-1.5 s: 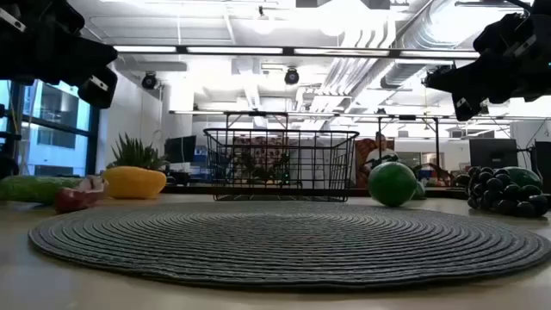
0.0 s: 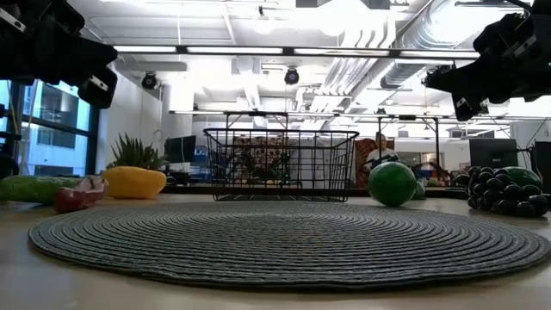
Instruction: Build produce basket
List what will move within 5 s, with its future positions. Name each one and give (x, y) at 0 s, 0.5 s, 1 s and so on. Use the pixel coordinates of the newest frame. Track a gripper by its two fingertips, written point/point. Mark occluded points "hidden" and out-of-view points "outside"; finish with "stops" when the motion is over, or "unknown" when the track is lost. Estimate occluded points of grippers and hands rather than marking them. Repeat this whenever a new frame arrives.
robot's left gripper: (113, 54)/(113, 53) (113, 54)/(113, 53) (113, 54)/(113, 53) (113, 54)/(113, 53) (113, 54)/(113, 53) (113, 54)/(113, 53) (137, 17)/(137, 16) outside (156, 9)/outside (132, 107)/(97, 96) (115, 157)/(59, 153)

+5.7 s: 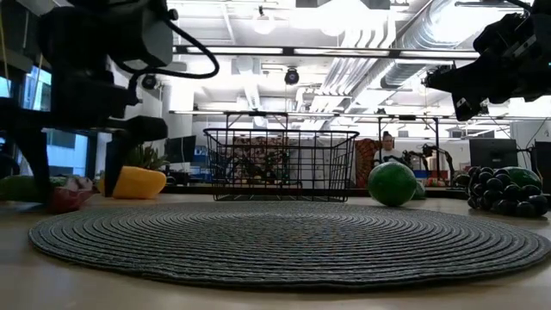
reddish-purple toy vegetable: (71, 195) (70, 195) (66, 195) (130, 127) hidden hidden hidden hidden (284, 68) (277, 115) (271, 163)
robot's left gripper: (106, 197)/(49, 201) (88, 209)/(30, 212) (82, 210)/(41, 213) (134, 148)/(114, 148) (226, 2)/outside outside outside (262, 4)/outside (286, 94)/(289, 92) (279, 152)/(280, 154) (269, 172)/(270, 175)

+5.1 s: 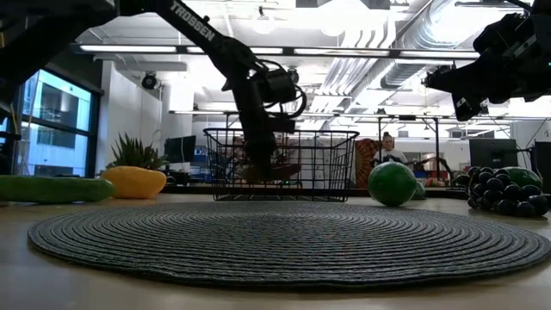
reddish-purple toy vegetable: (269, 172) (263, 173) (258, 183) (256, 189) stops
robot's left gripper: (267, 174)/(267, 177) (259, 174)/(259, 179) (256, 165)/(253, 174) (282, 87)/(291, 80) outside outside outside (237, 10)/outside (236, 13)/outside outside outside
robot's right gripper: (428, 86)/(428, 86) (428, 86)/(428, 86) (428, 86)/(428, 86) (428, 86)/(428, 86) (428, 86)/(428, 86) (428, 86)/(428, 86) (428, 86)/(428, 86) (428, 86)/(428, 86) (425, 71)/(425, 71) outside outside

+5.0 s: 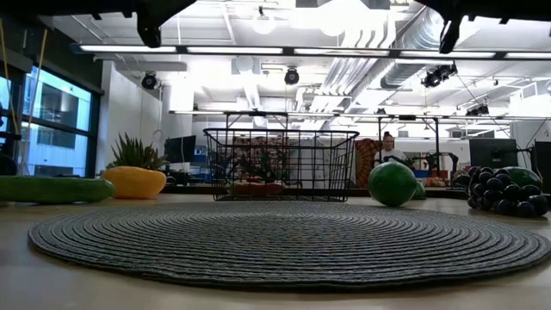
robot's right gripper: outside (394, 43)/(395, 48) (451, 120)/(475, 136) (466, 155)/(497, 160) (465, 173)/(498, 173) (463, 180)/(487, 180) (472, 180)/(478, 180) (469, 174)/(469, 174) (471, 158)/(471, 158) (469, 162)/(483, 161) (471, 184)/(489, 184)

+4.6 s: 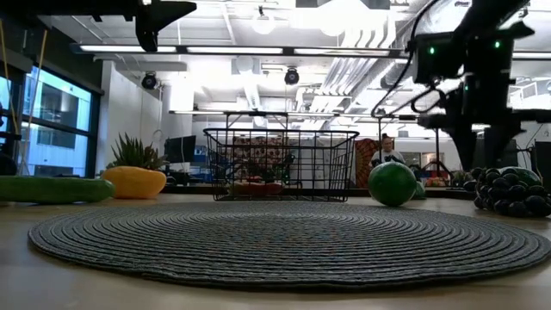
bunch of dark grapes: (509, 194) (509, 194) (501, 190) (481, 173) (418, 101) (367, 70) (337, 101) (306, 132) (325, 144) (322, 161) (316, 166)
robot's left gripper: (197, 5)/outside (197, 5)/outside (197, 5)/outside (197, 9)/outside outside stops
robot's right gripper: (469, 170)/(489, 169) (471, 184)/(486, 184) (482, 185)/(482, 185) (447, 136)/(447, 136) (399, 55)/(399, 55) (349, 10)/(349, 10) (287, 39)/(287, 39) (292, 96)/(292, 96) (316, 111)/(316, 111) (317, 126)/(317, 126) (306, 134)/(306, 134)

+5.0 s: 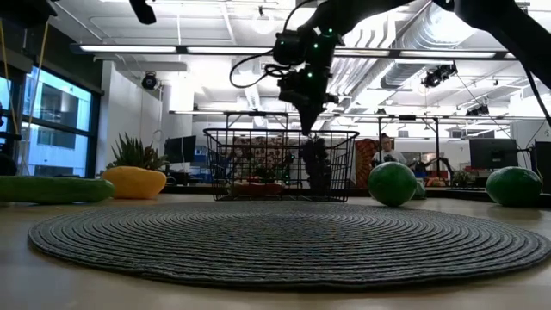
bunch of dark grapes: (316, 166) (304, 171) (297, 177) (286, 178) (282, 183) (282, 187) stops
robot's right gripper: (306, 134)/(306, 134) (289, 137)/(289, 137) (271, 144)/(271, 144) (269, 148)/(269, 148) (258, 140)/(269, 143) (271, 146)/(275, 148) (286, 180)/(287, 180) (280, 178)/(280, 178) (295, 161)/(295, 161) (319, 107)/(319, 107) (360, 20)/(360, 20)

